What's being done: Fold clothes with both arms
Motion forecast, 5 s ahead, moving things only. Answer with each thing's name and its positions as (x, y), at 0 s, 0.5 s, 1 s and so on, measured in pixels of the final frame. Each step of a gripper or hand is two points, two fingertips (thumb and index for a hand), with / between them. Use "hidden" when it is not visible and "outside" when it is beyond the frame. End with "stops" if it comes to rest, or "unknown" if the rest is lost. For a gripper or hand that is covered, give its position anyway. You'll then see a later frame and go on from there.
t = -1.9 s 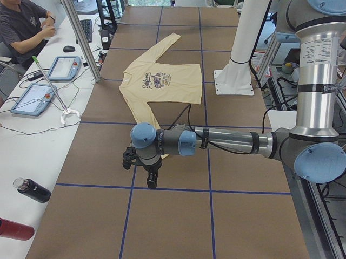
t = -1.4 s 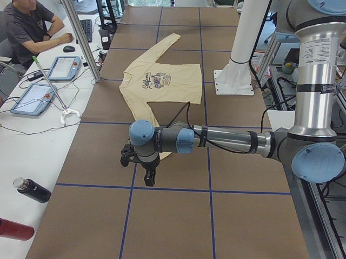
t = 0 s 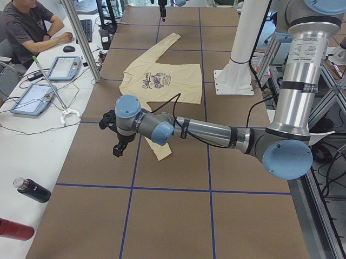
hand on the left: (43, 41)/(44, 44) (43, 41)/(44, 44) (43, 42)/(44, 45) (43, 43)/(44, 45) (43, 43)/(44, 45) (41, 29)/(40, 30) (37, 12)/(34, 12) (35, 2)/(30, 1) stops
hand on the right: (69, 33)/(72, 36) (66, 37)/(71, 39) (69, 44)/(74, 46) stops
robot's right gripper: (164, 25)/(162, 21) (169, 29)/(167, 24) (172, 32)/(171, 27) (173, 37)/(172, 32) (175, 36)/(174, 32) (176, 36)/(175, 32) (176, 37)/(175, 33) (177, 38)/(176, 34) (176, 36)/(176, 36) (176, 33)/(176, 33) (166, 35)/(166, 35)

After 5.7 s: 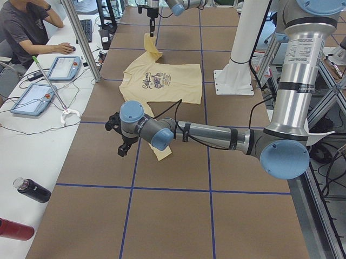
robot's left gripper: (125, 154)/(136, 140) (125, 157)/(136, 142) (124, 157)/(134, 143) (124, 157)/(134, 143) (123, 157)/(134, 143) (122, 151)/(132, 137) (128, 144)/(136, 130) (147, 144)/(151, 130) (159, 153)/(161, 139) (161, 159)/(163, 146) (159, 161)/(160, 148)
robot's right gripper: (150, 39)/(150, 39) (141, 55)/(141, 55) (143, 65)/(143, 65) (144, 69)/(144, 69) (141, 71)/(142, 68) (139, 69)/(141, 64) (141, 60)/(143, 54) (147, 49)/(148, 43) (152, 44)/(153, 38) stops

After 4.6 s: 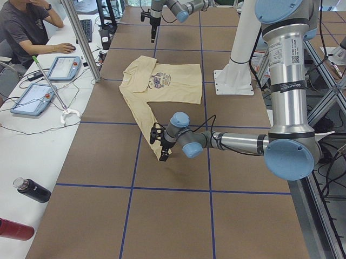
yellow long-sleeve shirt: (157, 91) (157, 91) (157, 91) (157, 91) (157, 91) (157, 91) (157, 90) (156, 89) (156, 86) (157, 84) (157, 83)
robot's left gripper: (161, 159)/(162, 146) (159, 161)/(160, 148) (160, 162)/(161, 151) (161, 163)/(162, 152) (162, 161)/(163, 153) (163, 155)/(163, 154) (165, 148)/(165, 147) (160, 130)/(160, 130) (145, 102)/(145, 101) (139, 74)/(139, 74) (139, 56)/(139, 56)
robot's right gripper: (153, 43)/(153, 37) (153, 43)/(153, 37) (153, 43)/(153, 36) (153, 43)/(153, 36) (153, 42)/(153, 36) (152, 42)/(153, 36) (152, 41)/(153, 35) (152, 39)/(153, 33) (157, 34)/(156, 27) stops

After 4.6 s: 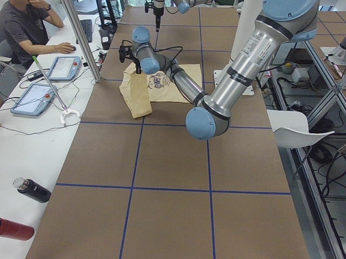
hand on the left: (34, 5)/(29, 2) (34, 5)/(29, 2) (34, 5)/(29, 2) (33, 5)/(28, 2) (33, 5)/(28, 2) (32, 5)/(27, 3) (35, 27)/(36, 28) (38, 41)/(42, 44) (43, 40)/(44, 43) stops
hand on the right: (69, 46)/(75, 48) (69, 46)/(75, 48) (69, 46)/(75, 48) (69, 46)/(75, 48) (69, 46)/(75, 48) (69, 46)/(75, 48) (69, 46)/(75, 48) (68, 42)/(74, 44) (67, 33)/(71, 36) stops
robot's left gripper: (138, 71)/(138, 71) (141, 54)/(141, 54) (147, 50)/(147, 49) (145, 55)/(145, 54) (149, 59)/(149, 59) (153, 62)/(153, 62) (154, 64)/(156, 55) (154, 64)/(157, 52) (161, 68)/(163, 56) (167, 70)/(169, 58) (170, 70)/(172, 57)
robot's right gripper: (158, 32)/(158, 26) (158, 32)/(158, 26) (158, 33)/(158, 26) (158, 33)/(158, 26) (158, 33)/(158, 27) (158, 33)/(158, 27) (158, 34)/(158, 27) (158, 34)/(158, 28) (163, 36)/(163, 30) (174, 46)/(175, 42) (189, 58)/(190, 54)

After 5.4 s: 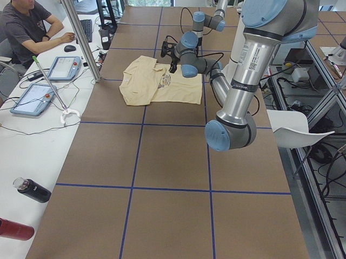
robot's left gripper: (170, 71)/(172, 58) (170, 71)/(172, 58) (170, 71)/(172, 58) (170, 71)/(172, 58) (170, 73)/(172, 60) (178, 87)/(178, 74) (192, 99)/(192, 88) (196, 104)/(196, 93) stops

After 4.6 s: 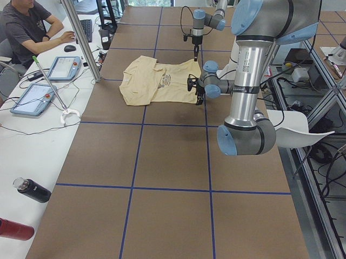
robot's left gripper: (197, 105)/(196, 95) (197, 105)/(196, 96) (197, 106)/(196, 97) (197, 106)/(196, 98) (197, 105)/(196, 98) (197, 104)/(196, 98) (197, 105)/(196, 99) (197, 105)/(197, 100) (199, 103)/(198, 102) (200, 98)/(200, 98) (201, 94)/(201, 94)

